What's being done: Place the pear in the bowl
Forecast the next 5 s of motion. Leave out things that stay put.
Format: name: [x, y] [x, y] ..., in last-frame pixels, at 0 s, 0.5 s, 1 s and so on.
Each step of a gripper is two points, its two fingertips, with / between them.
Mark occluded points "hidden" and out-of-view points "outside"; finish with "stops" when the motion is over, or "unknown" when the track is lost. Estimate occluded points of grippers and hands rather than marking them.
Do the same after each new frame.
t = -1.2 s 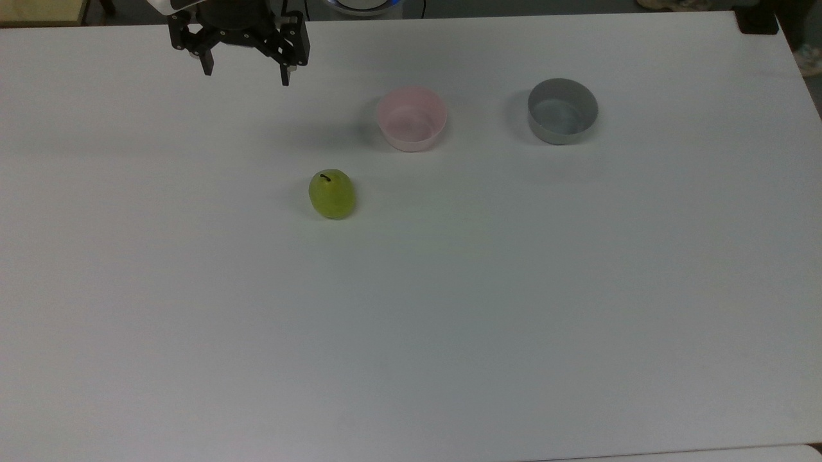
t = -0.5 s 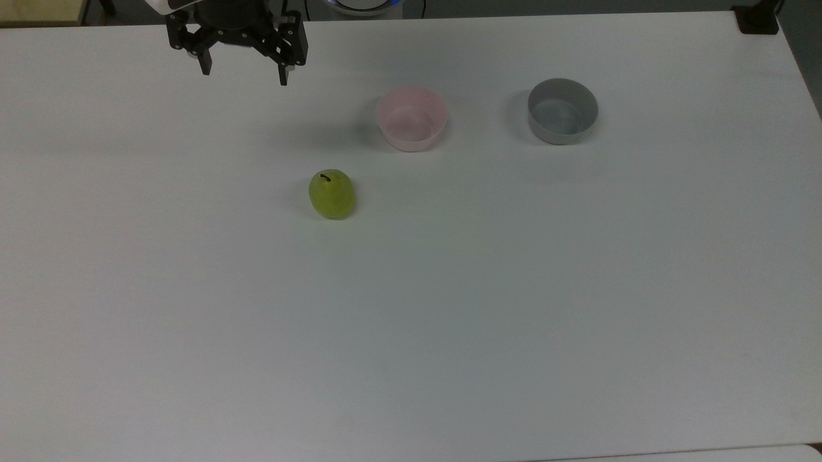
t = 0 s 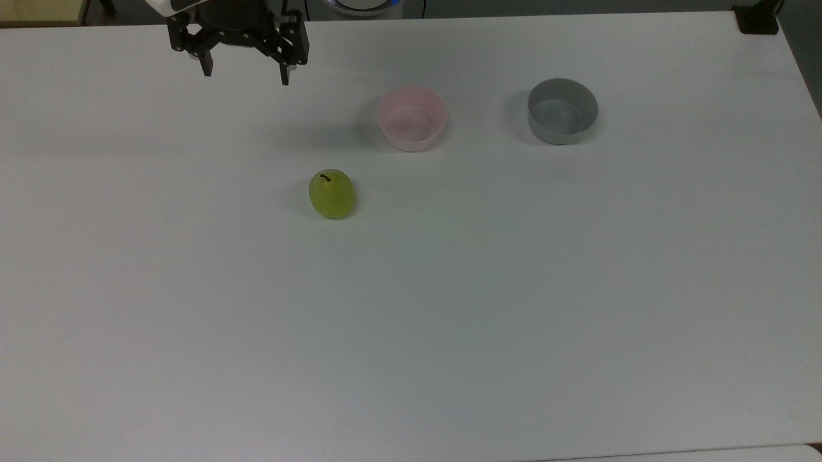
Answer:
green pear: [333, 194] [333, 194] [333, 194] [333, 194] [334, 197] [332, 202] [321, 183] [314, 138] [392, 97] [422, 85] [422, 96]
gripper: [215, 72]/[284, 80] [236, 106]/[301, 110] [299, 164]/[357, 161] [304, 185]/[359, 180] [308, 189]/[359, 183] [315, 189]/[353, 185] [301, 176]/[342, 173] [288, 127]/[333, 123] [372, 89]/[414, 77] [399, 76]/[436, 62] [403, 86]/[437, 71]

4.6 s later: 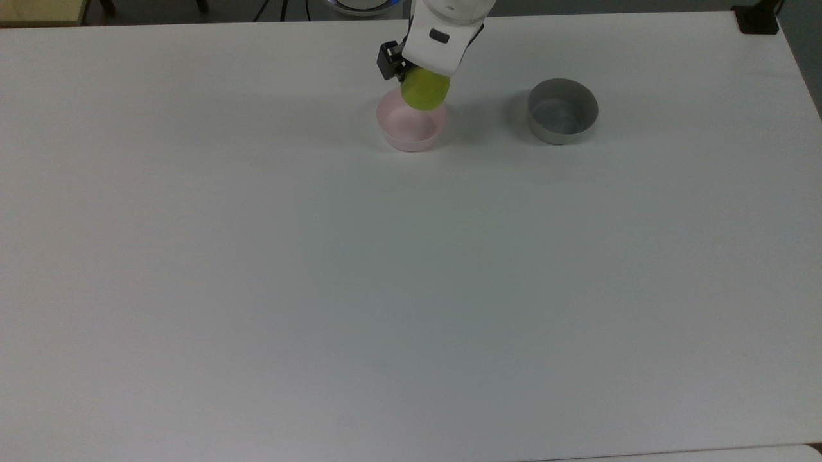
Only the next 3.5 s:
green pear: [425, 85] [421, 100] [417, 110] [408, 121] [401, 127] stops
gripper: [401, 76]/[438, 62] [401, 91]/[435, 76] [399, 100]/[432, 86] [395, 102]/[433, 86] [392, 103]/[438, 84] [388, 89]/[438, 71] [293, 63]/[358, 56] [218, 58]/[286, 60]

